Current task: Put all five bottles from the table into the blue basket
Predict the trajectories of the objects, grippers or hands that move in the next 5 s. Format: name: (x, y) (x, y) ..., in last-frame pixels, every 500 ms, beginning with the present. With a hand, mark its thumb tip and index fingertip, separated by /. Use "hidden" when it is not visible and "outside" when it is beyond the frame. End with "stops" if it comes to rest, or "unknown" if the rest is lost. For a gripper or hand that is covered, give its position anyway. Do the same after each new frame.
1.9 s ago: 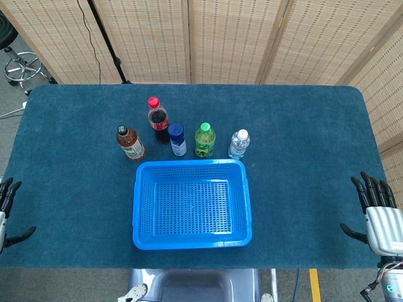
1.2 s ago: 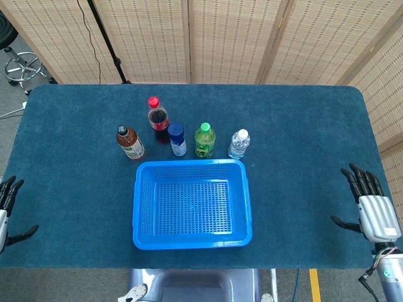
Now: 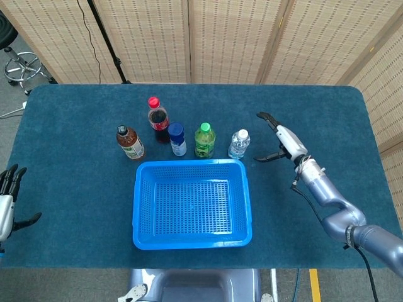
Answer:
clear water bottle with white cap: (239, 145) (239, 145) (239, 147) (245, 141) (244, 157) (222, 177) (221, 191) (222, 195) stops
left robot hand: (42, 213)/(26, 168) (42, 213)/(27, 167) (40, 210)/(24, 166) (39, 212)/(23, 167) (41, 214)/(25, 168) (37, 214)/(20, 169) (35, 213)/(17, 168) (36, 214)/(18, 169) (37, 212)/(20, 167) stops
right robot hand: (254, 159)/(257, 115) (234, 157)/(236, 117) (229, 151)/(232, 133) (234, 144)/(240, 129) (235, 164)/(239, 144) (212, 186)/(214, 167) (223, 194)/(218, 148) (239, 162)/(243, 113) (222, 160)/(227, 117) (202, 157)/(207, 117) (193, 148)/(198, 122)

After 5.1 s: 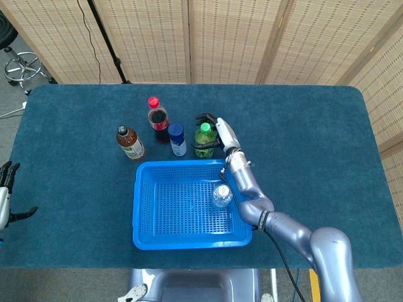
clear water bottle with white cap: (222, 196) (222, 196) (222, 196) (222, 196) (222, 198) (221, 207) (221, 220) stops
green bottle with green cap: (205, 142) (209, 138) (216, 138) (227, 156) (225, 168) (223, 179) (225, 192) stops
left robot hand: (37, 207)/(20, 164) (36, 208)/(18, 165) (37, 210)/(19, 166) (36, 211)/(18, 166) (34, 210)/(16, 165) (34, 209)/(15, 165) (38, 206)/(19, 161) (57, 190)/(39, 144) (94, 171)/(82, 126) (123, 159)/(113, 117) (141, 150)/(131, 114)
right robot hand: (191, 145)/(196, 124) (195, 138)/(203, 122) (201, 141)/(209, 123) (212, 161)/(219, 141) (211, 173)/(215, 154) (211, 182)/(213, 155) (237, 186)/(237, 136) (297, 197)/(297, 151) (314, 203)/(319, 158) (319, 204)/(326, 159) (317, 202)/(324, 158)

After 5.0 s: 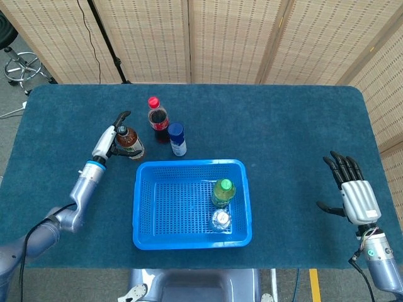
brown tea bottle with black cap: (130, 143) (132, 140) (125, 141) (148, 196) (171, 210) (178, 209) (177, 205) stops
left robot hand: (141, 151)/(130, 113) (143, 143)/(135, 124) (136, 145)/(134, 131) (158, 207)/(162, 188) (180, 222)/(186, 201) (182, 232)/(195, 185) (140, 185)/(136, 134) (120, 147)/(107, 101) (148, 139)/(139, 97) (164, 133)/(160, 98) (158, 128)/(164, 103)
right robot hand: (317, 203)/(324, 158) (316, 202)/(323, 157) (315, 204)/(323, 158) (316, 203)/(325, 157) (318, 202)/(327, 157) (319, 202)/(329, 156) (315, 204)/(322, 158) (313, 203)/(319, 157) (316, 199)/(324, 154) (320, 195)/(330, 151) (321, 193)/(333, 149)

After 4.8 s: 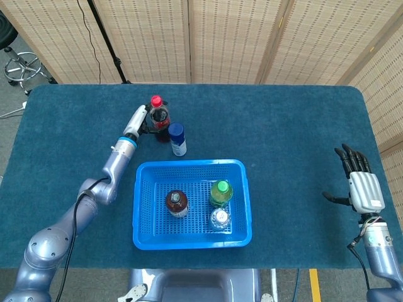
cola bottle with red cap: (161, 120) (148, 113) (138, 125) (162, 169) (174, 177) (170, 184) (177, 187) (189, 187) stops
white bottle with blue cap: (178, 139) (178, 139) (178, 139) (178, 139) (178, 139) (178, 139) (178, 139) (178, 139) (178, 139) (176, 134) (174, 127)
left robot hand: (161, 131)/(167, 104) (153, 122)/(157, 102) (145, 134)/(150, 118) (169, 179)/(176, 163) (179, 181)/(188, 149) (169, 168)/(175, 124) (147, 149)/(144, 105) (152, 145)/(144, 106) (177, 150)/(172, 113) (182, 139)/(185, 125) (181, 129)/(184, 124)
right robot hand: (322, 193)/(335, 148) (319, 195)/(330, 150) (316, 198)/(326, 153) (317, 197)/(327, 152) (319, 197)/(329, 152) (318, 197)/(328, 152) (315, 198)/(323, 154) (314, 198)/(323, 154) (318, 196)/(328, 152) stops

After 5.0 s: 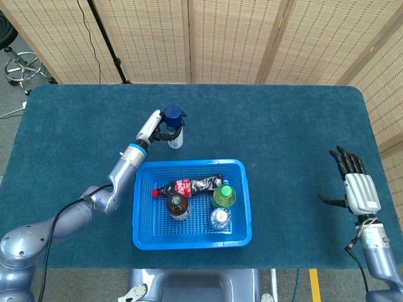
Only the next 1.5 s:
white bottle with blue cap: (174, 127) (170, 143) (175, 180) (171, 179)
left robot hand: (181, 129)/(184, 124) (177, 149)/(184, 142) (181, 189)/(193, 176) (174, 191)/(186, 152)

